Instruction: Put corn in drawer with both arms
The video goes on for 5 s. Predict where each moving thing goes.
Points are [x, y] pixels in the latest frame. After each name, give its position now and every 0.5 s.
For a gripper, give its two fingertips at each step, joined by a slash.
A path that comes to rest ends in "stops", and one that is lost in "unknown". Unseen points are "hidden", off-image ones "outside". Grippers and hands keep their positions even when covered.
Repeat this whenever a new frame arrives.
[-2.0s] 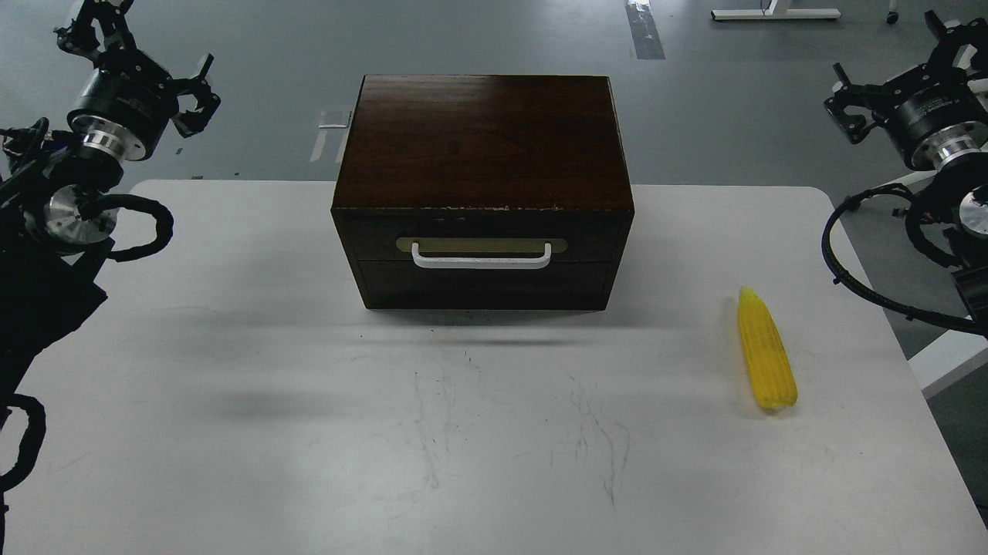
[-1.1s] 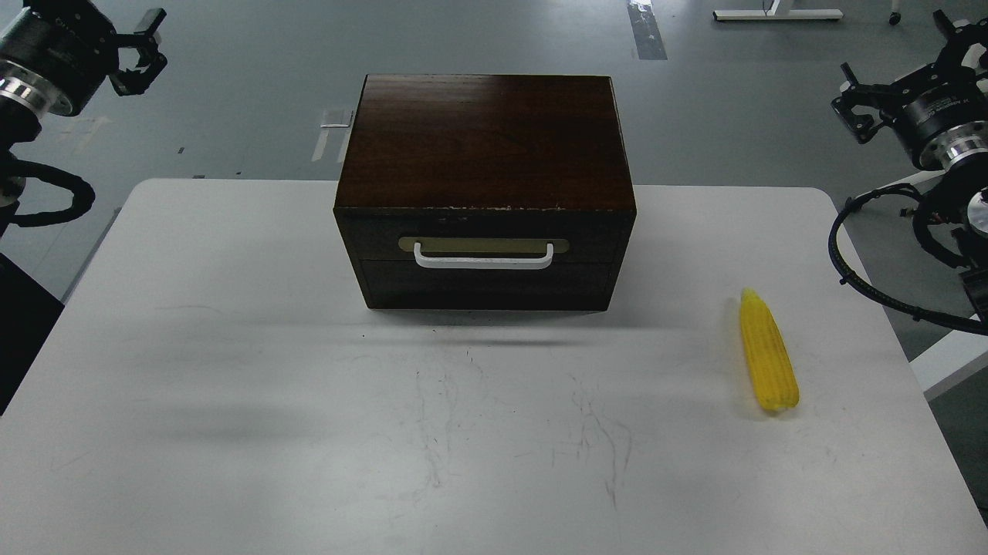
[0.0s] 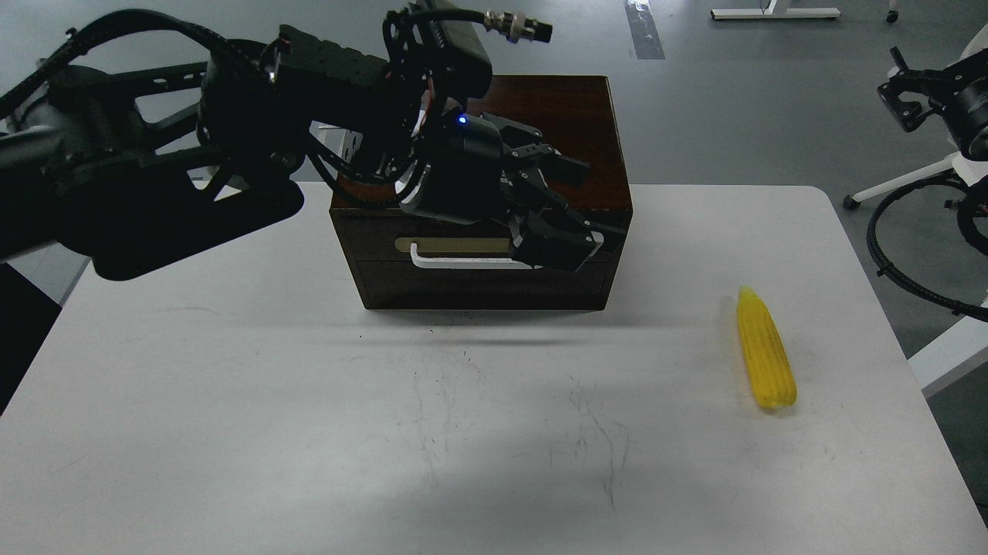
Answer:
wooden drawer with white handle: [482, 213] [482, 213] [482, 213] [482, 213] [482, 213] [482, 216] [482, 221] [482, 228] [483, 234] [483, 241] [483, 247]
robot's left gripper: [622, 215]/[588, 159] [546, 295]/[533, 233] [503, 299]/[492, 241] [478, 305]/[470, 255] [480, 306]/[475, 263] [474, 312]/[469, 270] [481, 319]/[478, 277] [483, 330]/[481, 287] [486, 339]/[485, 296] [492, 353]/[493, 308] [494, 362]/[496, 316]

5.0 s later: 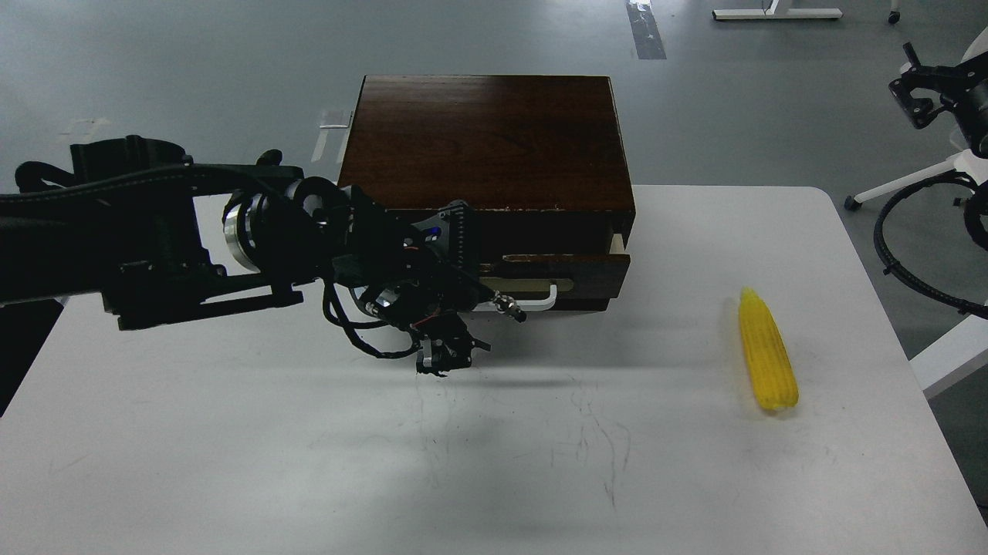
wooden drawer with white handle: [483, 247] [483, 254] [483, 262] stops
robot's left gripper: [494, 362]/[496, 316] [496, 376]/[500, 329] [500, 385]/[504, 338] [503, 397]/[509, 349] [507, 411]/[515, 358] [576, 340]/[558, 264] outside outside outside outside outside
robot's right gripper: outside/[906, 49] outside/[906, 50] outside/[906, 49] outside/[907, 50] outside/[908, 50] outside/[952, 34] outside outside/[828, 40] [756, 219]/[817, 220] [734, 310]/[787, 309] [735, 335]/[765, 335]

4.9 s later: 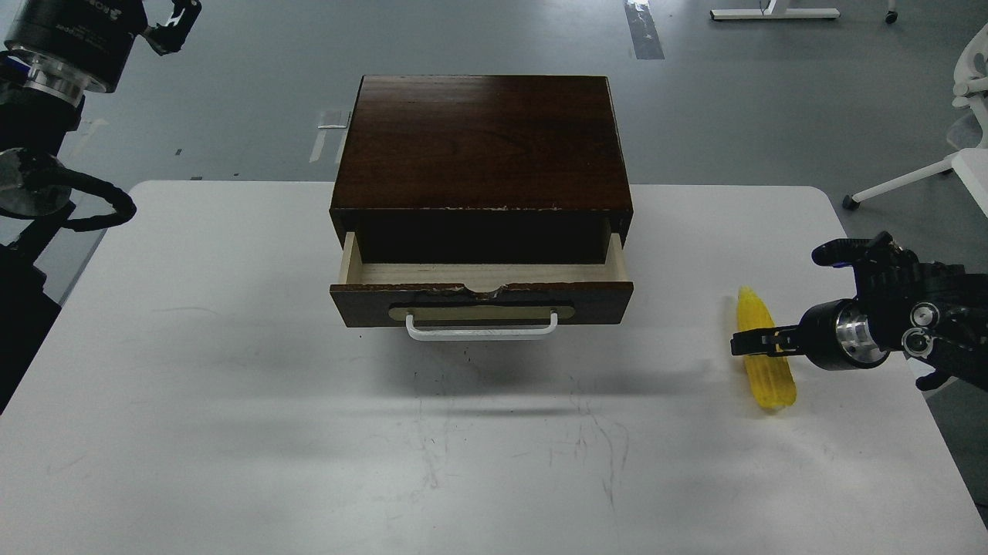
yellow corn cob: [766, 351] [772, 313] [748, 134] [551, 73] [443, 143] [468, 201] [492, 251] [502, 252] [501, 249] [498, 244] [492, 264]
robot's left gripper: outside outside outside outside/[170, 24] outside/[179, 30] outside/[177, 43] outside/[175, 43] outside/[174, 48] stops
robot's right gripper: [738, 331]/[773, 331] [752, 331]/[755, 331] [772, 113]/[772, 113] [539, 47]/[539, 47] [418, 189]/[418, 189] [474, 221]/[474, 221] [493, 246]/[493, 246] [504, 256]/[503, 233] [504, 264]/[503, 229] [499, 258]/[498, 219] [504, 271]/[502, 202]

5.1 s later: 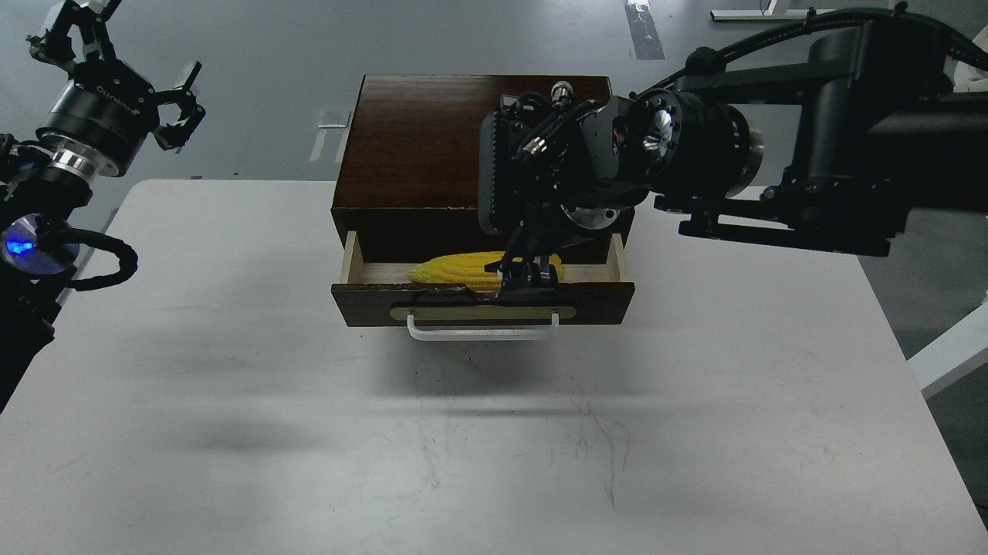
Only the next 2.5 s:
robot's left gripper: outside/[175, 53] outside/[170, 50] outside/[184, 45] outside/[220, 42] [162, 7]/[235, 59] [144, 18]/[219, 66]
robot's right gripper: [493, 268]/[492, 192] [387, 77]/[438, 7] outside outside [929, 32]/[841, 64] [902, 72]/[820, 96]

